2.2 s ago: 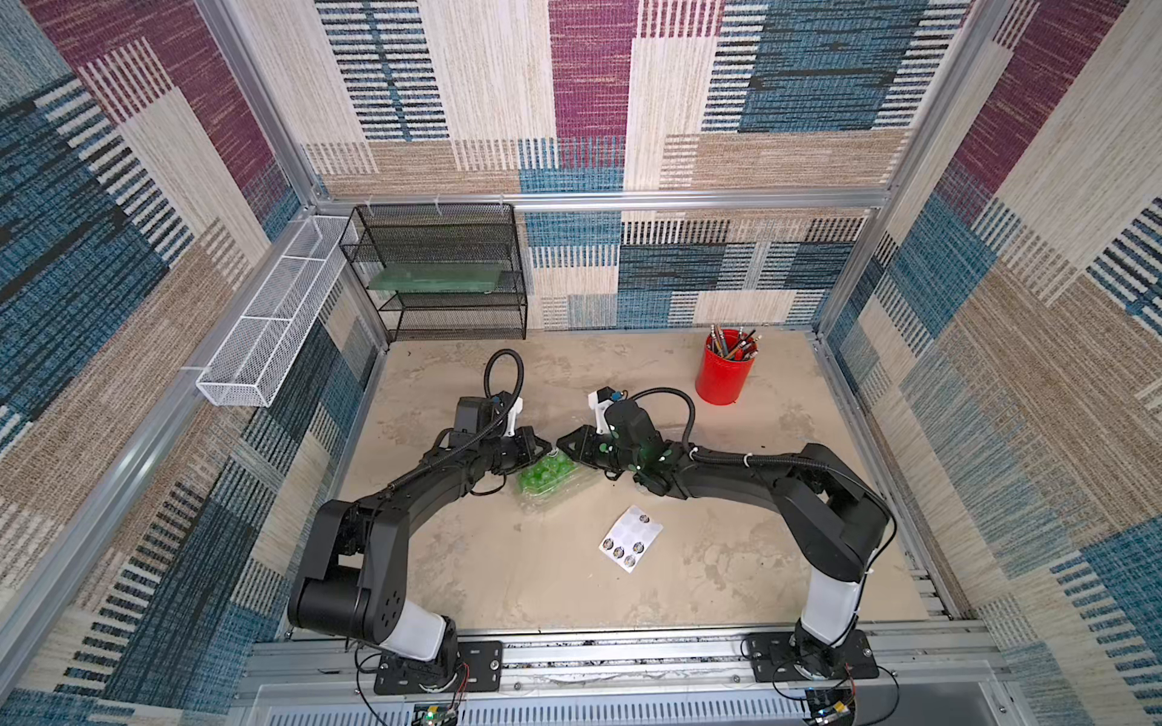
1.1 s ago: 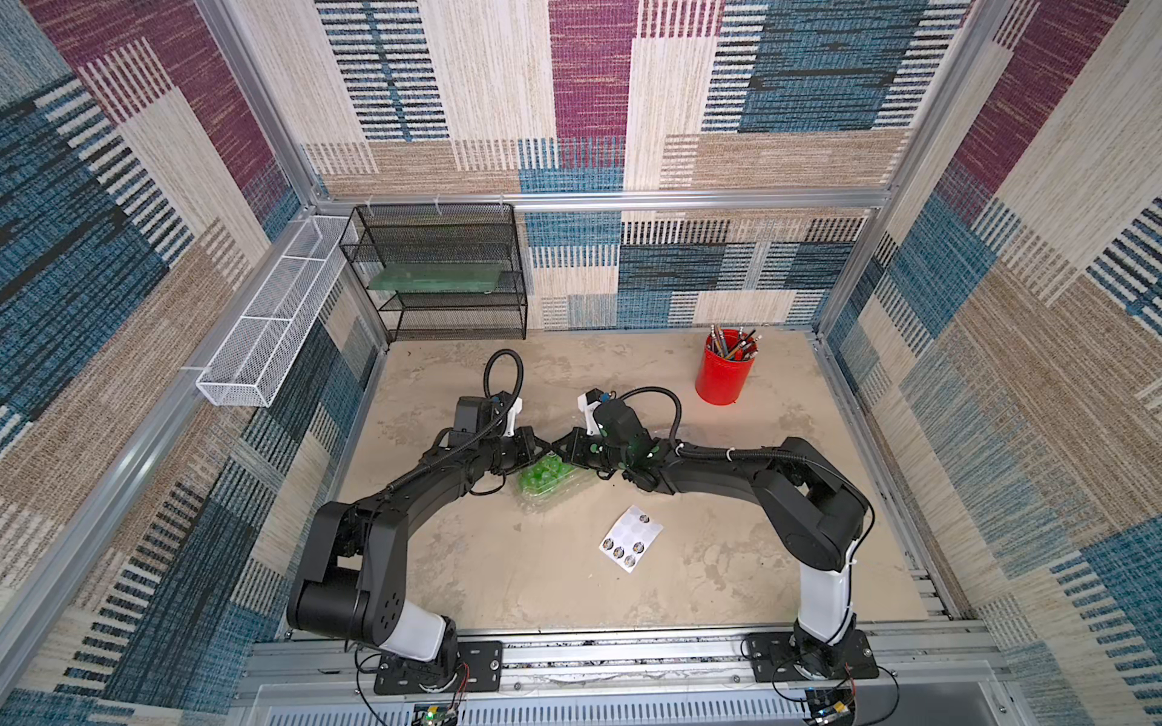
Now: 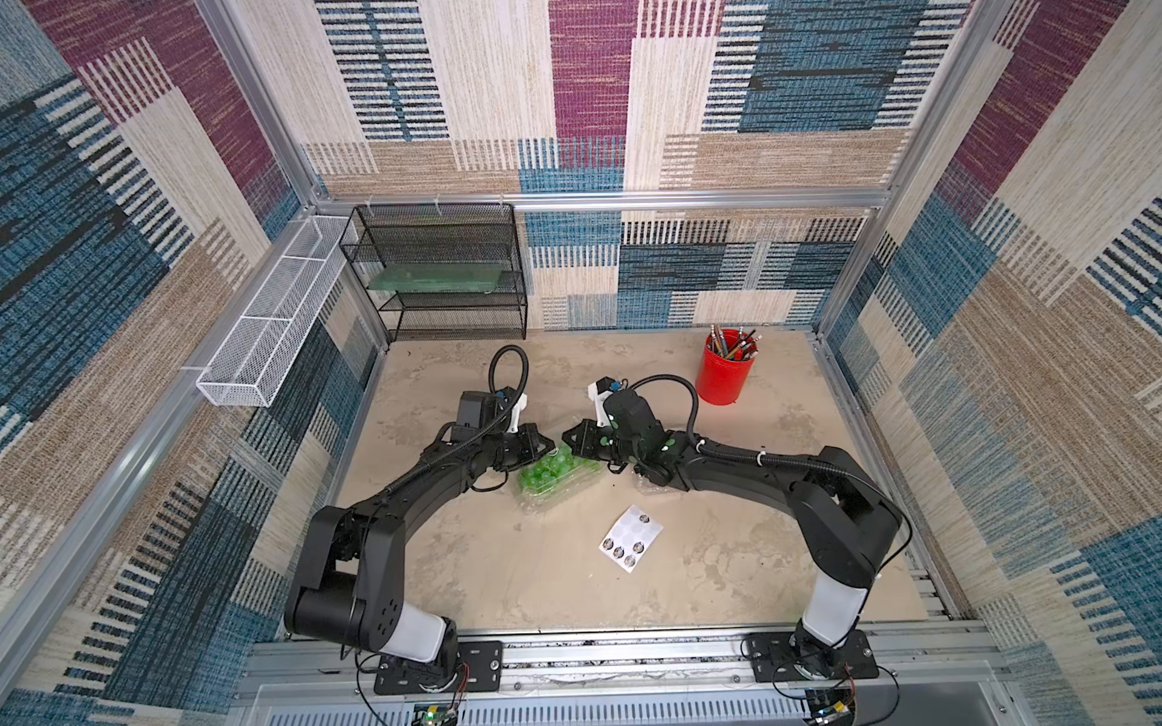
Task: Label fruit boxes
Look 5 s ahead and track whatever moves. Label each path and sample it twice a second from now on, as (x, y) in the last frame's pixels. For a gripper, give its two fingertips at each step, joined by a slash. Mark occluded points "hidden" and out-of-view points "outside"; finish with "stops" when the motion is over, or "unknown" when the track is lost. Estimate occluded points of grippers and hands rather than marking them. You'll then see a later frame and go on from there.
robot's left gripper: (553, 445)/(554, 445) (556, 450)/(557, 449) (548, 452)/(550, 451) (549, 443)/(550, 442) (555, 450)/(557, 449) (549, 451)/(550, 451) (522, 430)/(532, 428) (443, 443)/(491, 436) (435, 461)/(483, 459) (441, 441)/(486, 440) (438, 436)/(482, 434)
robot's right gripper: (564, 435)/(565, 435) (566, 444)/(567, 445) (567, 448)/(568, 449) (567, 448)/(568, 448) (567, 449)/(567, 449) (568, 450)/(569, 450) (580, 429)/(581, 429) (730, 400)/(772, 410) (764, 428)/(809, 434) (753, 425)/(796, 429) (753, 416)/(796, 419)

